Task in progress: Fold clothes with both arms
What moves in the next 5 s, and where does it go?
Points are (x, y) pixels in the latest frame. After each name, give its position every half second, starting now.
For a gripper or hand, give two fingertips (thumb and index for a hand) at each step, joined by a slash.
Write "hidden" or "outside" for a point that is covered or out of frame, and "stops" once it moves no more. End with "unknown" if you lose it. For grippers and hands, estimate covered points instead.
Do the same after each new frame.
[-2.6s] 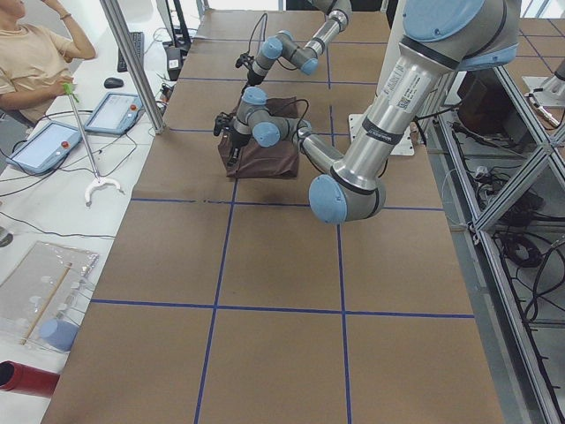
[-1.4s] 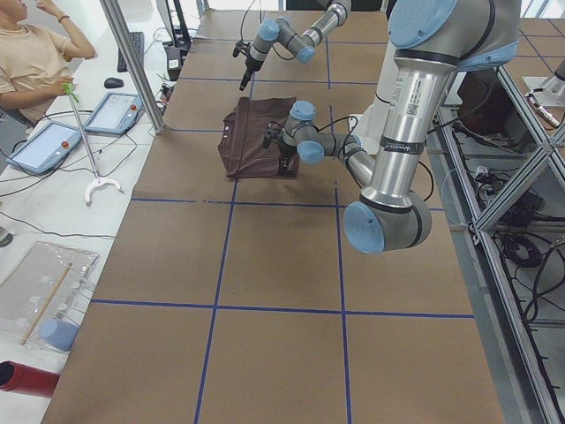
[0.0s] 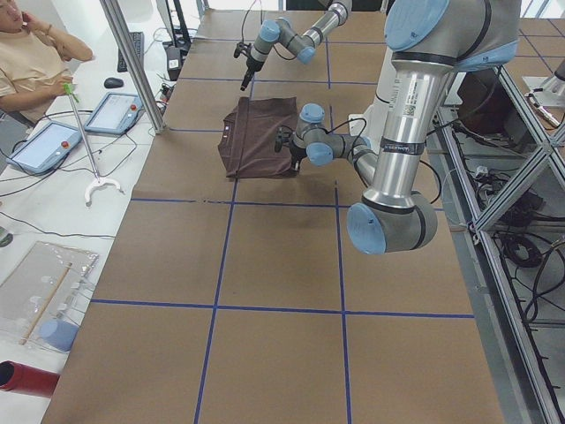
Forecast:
dark brown garment: (261, 140) (251, 148) (235, 159) (228, 163) (227, 164) (228, 164) (228, 163) (229, 163) (229, 163) (229, 163) (236, 156)
hand on the right: (25, 24)/(20, 16) (23, 22)/(19, 11) (27, 24)/(21, 18) (27, 23)/(22, 18) (30, 20)/(25, 14) (34, 16)/(29, 9) (38, 12)/(33, 3) (38, 10)/(34, 2) (36, 10)/(32, 1) stops
robot's left gripper: (291, 171)/(291, 171) (261, 184)/(261, 184) (204, 192)/(204, 191) (176, 183)/(177, 182) (164, 196)/(175, 184) (172, 197)/(185, 183) (174, 199)/(187, 184) stops
robot's right gripper: (243, 90)/(248, 80) (243, 91)/(248, 80) (243, 90)/(248, 80) (244, 90)/(249, 80) (245, 99)/(250, 90) (239, 117)/(245, 111) (241, 125)/(246, 120) (245, 129)/(249, 123) (247, 131)/(250, 125) stops

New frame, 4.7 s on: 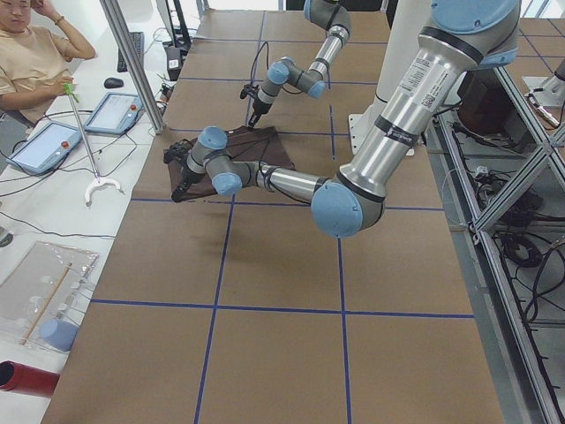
dark brown garment: (230, 163) (239, 153) (249, 143) (258, 137) (267, 132) (273, 128) stops
hand on the right: (34, 9)/(31, 1) (33, 14)/(30, 7) stops
robot's left gripper: (175, 200)/(188, 185) (179, 198)/(191, 182) (189, 189)/(199, 174) (191, 188)/(201, 172) (194, 185)/(204, 168) (214, 163)/(223, 145) (236, 159)/(245, 140) (242, 169)/(250, 150) stops
robot's right gripper: (249, 130)/(250, 129) (251, 128)/(252, 127) (273, 117)/(273, 117) (293, 108)/(293, 107) (301, 102)/(301, 99) (305, 99)/(304, 91) (302, 97)/(300, 90) (309, 103)/(305, 90) (321, 110)/(314, 99) (323, 113)/(317, 104) (320, 110)/(319, 109)

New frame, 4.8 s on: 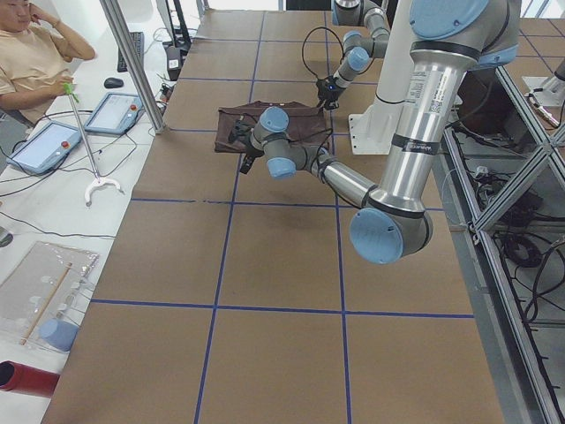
hand on the right: (33, 18)/(28, 10) (33, 18)/(28, 10) (33, 18)/(28, 10) (33, 18)/(28, 10) (31, 19)/(26, 12) (29, 21)/(24, 15) (28, 22)/(22, 18) (29, 22)/(24, 18) (30, 22)/(25, 18) (32, 23)/(27, 20) (34, 25)/(29, 23)
robot's right gripper: (321, 112)/(318, 107) (320, 110)/(320, 109) (319, 104)/(319, 104) (325, 101)/(325, 101) (328, 102)/(326, 98) (321, 106)/(316, 93) (325, 109)/(321, 100) (323, 105)/(323, 104) (321, 101)/(321, 101) (323, 96)/(323, 96) (325, 97)/(325, 97)

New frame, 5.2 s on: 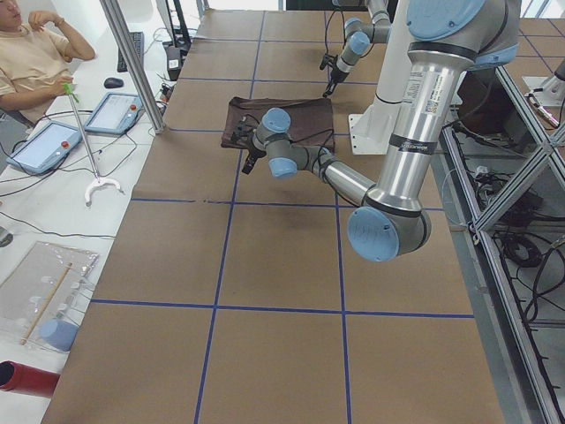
hand on the left: (68, 79)/(72, 86) (68, 79)/(72, 86) (63, 71)/(67, 77) (56, 62)/(62, 66) (57, 53)/(62, 56) (60, 44)/(65, 45) (63, 36)/(68, 34) (64, 37)/(69, 36) stops
hand on the right: (35, 26)/(30, 25) (33, 26)/(27, 25) (36, 28)/(31, 26) (40, 29)/(35, 28) (48, 31)/(44, 29) (58, 34)/(54, 31) (68, 36)/(64, 33) stops
robot's left gripper: (244, 171)/(253, 153) (244, 170)/(253, 152) (245, 171)/(254, 153) (246, 171)/(254, 153) (246, 171)/(255, 153) (246, 171)/(254, 153) (248, 168)/(256, 149) (273, 152)/(276, 132) (310, 150)/(307, 132) (328, 149)/(324, 137) (335, 149)/(331, 138)
robot's right gripper: (324, 97)/(325, 96) (318, 98)/(320, 90) (309, 101)/(309, 88) (312, 103)/(311, 88) (311, 101)/(310, 86) (307, 94)/(306, 78) (301, 91)/(301, 75) (299, 91)/(301, 82) (298, 86)/(303, 82) stops

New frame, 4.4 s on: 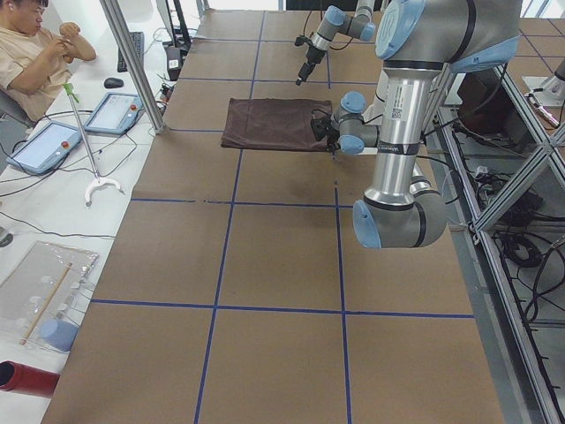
hand on the left: (64, 40)/(70, 42) (64, 39)/(70, 40) (64, 38)/(70, 39) (64, 38)/(70, 39) (64, 37)/(69, 38) (64, 42)/(69, 44) (65, 50)/(70, 53) (66, 58)/(71, 62) (67, 68)/(72, 72) (69, 77)/(74, 83) (69, 78)/(74, 83)
hand on the right: (65, 35)/(62, 33) (66, 36)/(63, 33) (67, 36)/(63, 33) (67, 36)/(63, 34) (66, 36)/(63, 34) (65, 35)/(61, 32) (63, 33)/(58, 29) (61, 30)/(56, 27) (47, 27)/(41, 23) (31, 24)/(25, 20) (31, 24)/(25, 19)
robot's right gripper: (297, 85)/(303, 82) (297, 85)/(303, 82) (297, 85)/(303, 82) (297, 85)/(303, 82) (297, 85)/(303, 82) (297, 85)/(303, 82) (297, 85)/(303, 82) (303, 91)/(312, 88) (318, 100)/(328, 95) (325, 109)/(334, 104) (323, 110)/(332, 105)

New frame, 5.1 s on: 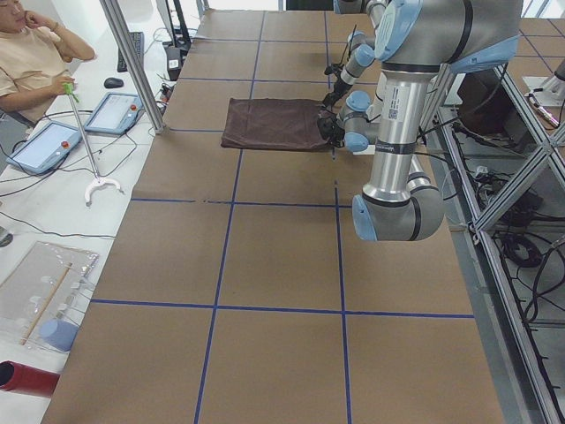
dark brown garment: (278, 125) (278, 125) (278, 125) (278, 125) (278, 124) (279, 124) (290, 124) (302, 124) (303, 125) (298, 127) (294, 128)
robot's left gripper: (329, 143)/(329, 143) (330, 143)/(330, 143) (330, 143)/(330, 143) (330, 143)/(330, 143) (330, 143)/(330, 143) (329, 137)/(329, 137) (335, 120)/(335, 119) (350, 106)/(350, 105) (331, 106)/(331, 105) (305, 114)/(304, 113) (287, 126)/(287, 126)
robot's right gripper: (323, 110)/(331, 105) (321, 112)/(329, 108) (320, 113)/(329, 109) (320, 114)/(327, 110) (322, 112)/(323, 112) (323, 110)/(323, 109) (338, 103)/(339, 103) (351, 88)/(351, 88) (336, 88)/(337, 88) (316, 92)/(317, 92) (302, 104)/(303, 104)

